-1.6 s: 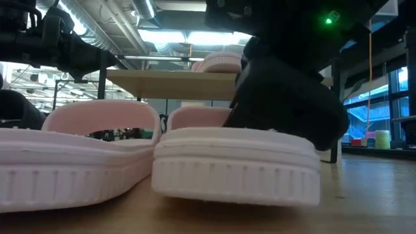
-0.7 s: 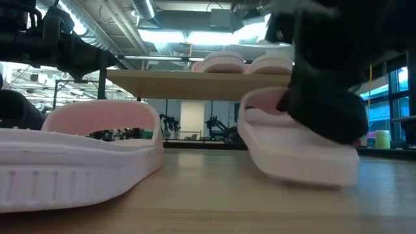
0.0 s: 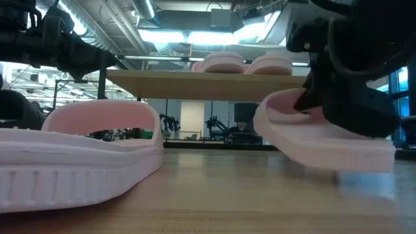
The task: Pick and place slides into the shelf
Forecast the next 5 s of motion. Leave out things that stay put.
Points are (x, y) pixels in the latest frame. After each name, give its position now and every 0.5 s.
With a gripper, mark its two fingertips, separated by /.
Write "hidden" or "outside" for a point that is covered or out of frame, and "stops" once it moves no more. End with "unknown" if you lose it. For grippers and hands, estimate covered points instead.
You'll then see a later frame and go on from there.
pink slide sandal: (322, 133) (320, 140) (318, 147) (317, 151) (319, 151) (320, 150) (320, 150) (320, 150) (318, 150) (312, 148) (306, 147)
robot's right gripper: (296, 105)/(296, 105) (293, 120)/(293, 120) (298, 134)/(296, 123) (295, 135)/(292, 118) (302, 138)/(298, 121) (292, 114)/(288, 99) (353, 8)/(326, 28) (413, 128)/(369, 126) (398, 198)/(365, 179) (373, 195)/(348, 177) (349, 177)/(332, 162)

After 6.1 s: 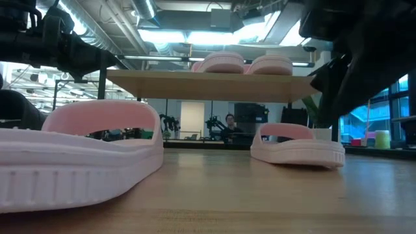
pink slide sandal: (296, 147) (296, 147) (296, 147) (295, 147) (285, 146) (283, 145) (280, 145) stops
robot's right gripper: (336, 110)/(320, 121) (357, 97)/(335, 114) (345, 117)/(326, 128) (344, 165)/(327, 162) (313, 157)/(306, 153) (301, 154)/(298, 148) (300, 132)/(294, 130) (228, 16)/(224, 30) (155, 56)/(158, 54) (104, 91)/(112, 83) (119, 111)/(125, 99)

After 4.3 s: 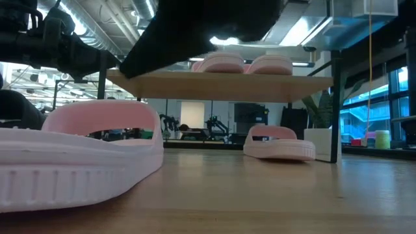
pink slide sandal: (77, 157) (79, 157) (83, 157) (104, 156) (188, 136) (261, 136) (257, 154) (253, 153) (252, 152) stops
robot's right gripper: (120, 75)/(127, 70) (114, 97)/(121, 88) (132, 133)/(138, 118) (136, 123)/(136, 123) (196, 116)/(196, 115) (246, 114)/(246, 114) (246, 129)/(246, 128) (244, 135)/(245, 123) (242, 136)/(243, 115) (237, 106)/(237, 87) (271, 49)/(248, 67)

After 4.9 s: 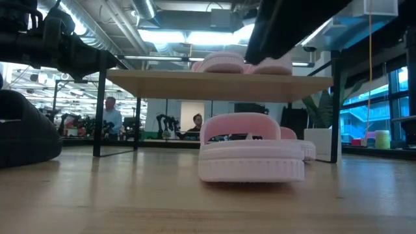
pink slide sandal: (250, 150) (250, 150) (241, 146) (232, 144) (229, 143) stops
robot's left gripper: (116, 64)/(115, 60) (116, 64)/(115, 59) (116, 64)/(115, 60) (116, 64)/(115, 60) (116, 64)/(115, 60) (116, 64)/(115, 60) (116, 64)/(115, 60) (116, 64)/(115, 60) (116, 63)/(115, 58) (106, 6)/outside outside
robot's right gripper: (261, 57)/(246, 63) (278, 145)/(243, 150) (267, 173)/(250, 161) (244, 162)/(239, 148) (250, 183)/(247, 168) (243, 169)/(240, 155) (240, 165)/(238, 151) (257, 103)/(254, 97) outside outside (350, 35)/(352, 35)

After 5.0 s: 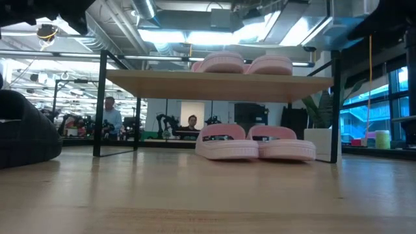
wooden shelf with black frame: (218, 98) (218, 98) (218, 98) (214, 98) (214, 98) (214, 98) (213, 98) (203, 98) (196, 98) stops
robot's left gripper: outside outside outside (100, 3)/outside (100, 6)/outside (100, 10)/outside (100, 11)/(90, 1) (100, 11)/(90, 1) (100, 13)/(90, 4) (100, 13)/(90, 3) (95, 5)/outside
robot's right gripper: (350, 35)/(352, 35) (338, 52)/(342, 51) (331, 61)/(335, 59) (320, 59)/(324, 58) (312, 55)/(317, 53) (315, 66)/(321, 63) (314, 78)/(319, 74) (305, 73)/(311, 71) (302, 75)/(308, 72) (307, 58)/(312, 58) (332, 50)/(333, 52)

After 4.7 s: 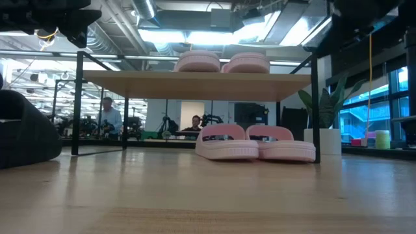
robot's left gripper: (100, 13)/(90, 3) outside outside outside outside outside outside (14, 55)/outside outside (7, 97)/outside (20, 93)/outside
robot's right gripper: (316, 53)/(320, 54) (335, 48)/(337, 51) (335, 48)/(337, 51) (340, 75)/(342, 74) (340, 93)/(343, 92) (336, 89)/(339, 90) stops

